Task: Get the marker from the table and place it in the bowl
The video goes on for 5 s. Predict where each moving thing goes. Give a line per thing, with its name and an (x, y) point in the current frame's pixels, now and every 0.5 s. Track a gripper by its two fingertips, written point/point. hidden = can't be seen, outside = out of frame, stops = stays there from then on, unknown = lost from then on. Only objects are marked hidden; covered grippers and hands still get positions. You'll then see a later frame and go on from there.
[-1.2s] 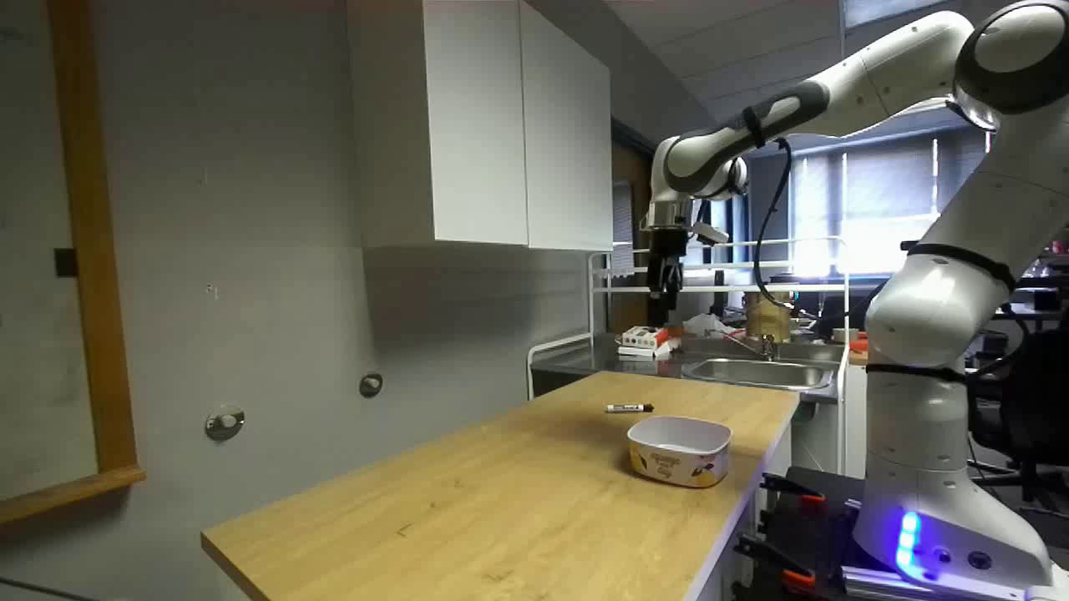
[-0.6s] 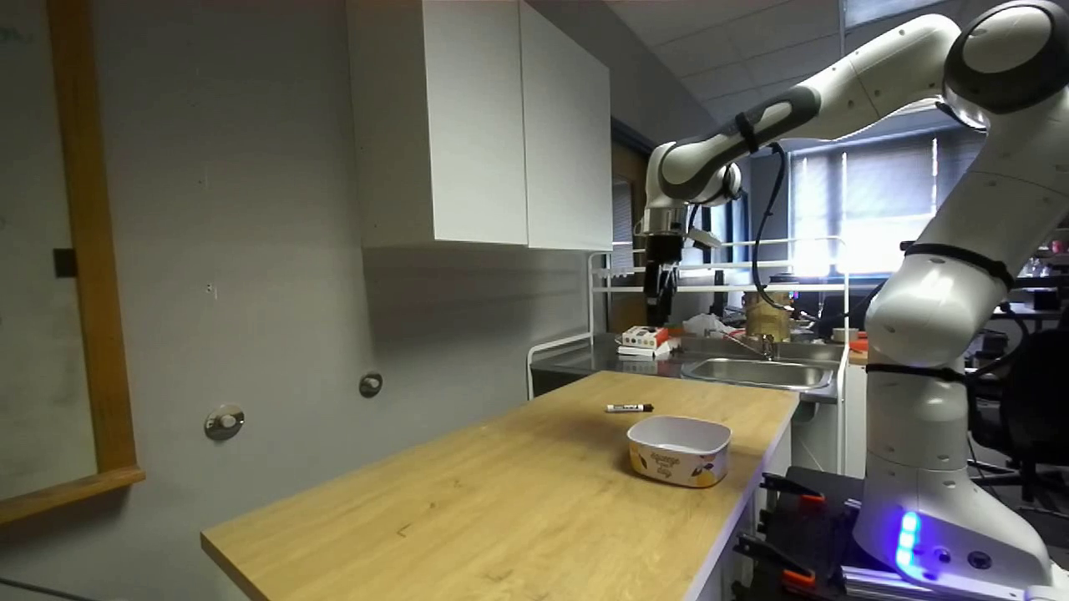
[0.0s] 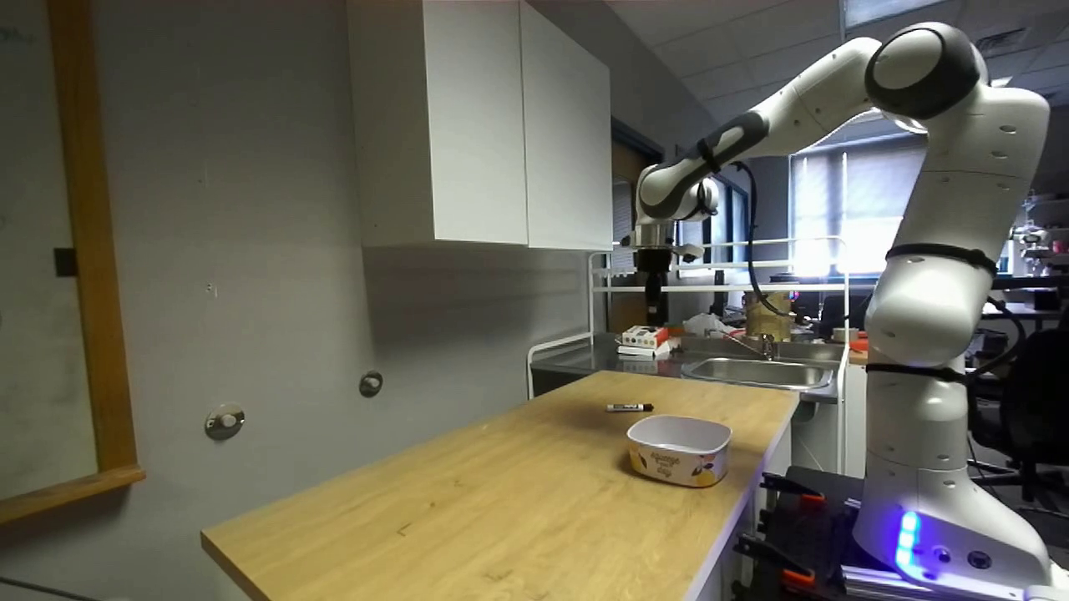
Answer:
black and white marker: (630, 407) (630, 407) (630, 407) (630, 407) (630, 407) (630, 407) (629, 406) (630, 388) (633, 344) (620, 328) (620, 360)
gripper: (652, 321)/(652, 325) (645, 340)/(651, 344) (622, 371)/(631, 375) (619, 384)/(629, 388) (625, 400)/(638, 402) (624, 406)/(637, 409) (629, 411)/(634, 412) (628, 392)/(629, 393) (632, 347)/(632, 348) (626, 326)/(622, 327) (614, 359)/(609, 360)

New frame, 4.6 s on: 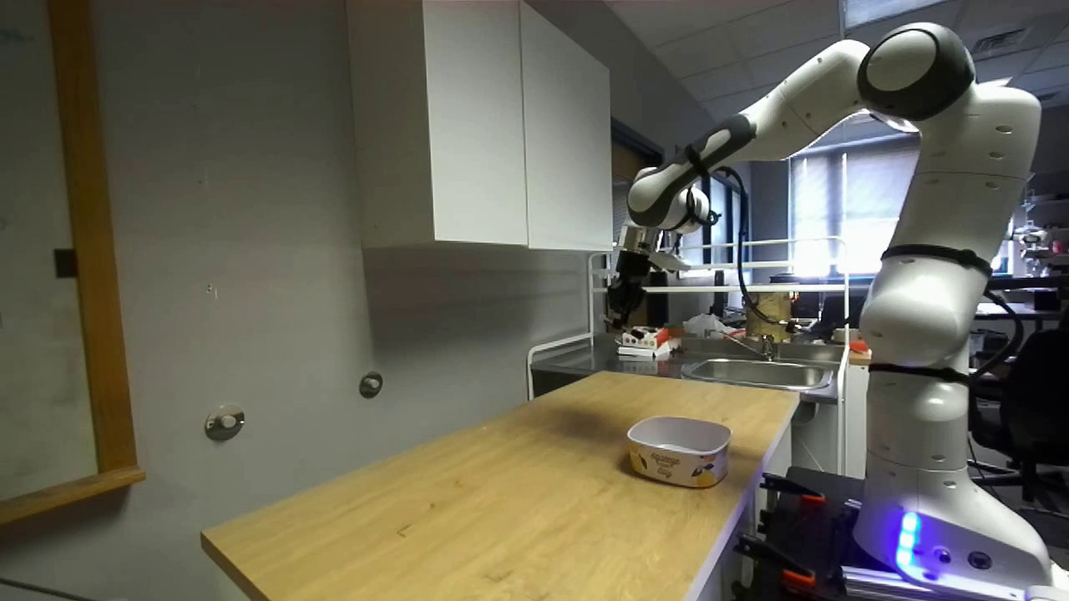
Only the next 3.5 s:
black and white marker: (616, 327) (621, 368) (630, 367) (633, 369) (638, 379) (646, 394) (655, 406) (681, 439)
gripper: (622, 329)/(617, 329) (619, 368)/(613, 369) (635, 374)/(629, 375) (632, 367)/(626, 369) (634, 375)/(628, 378) (645, 394)/(639, 397) (655, 407)/(650, 410) (666, 402)/(649, 414)

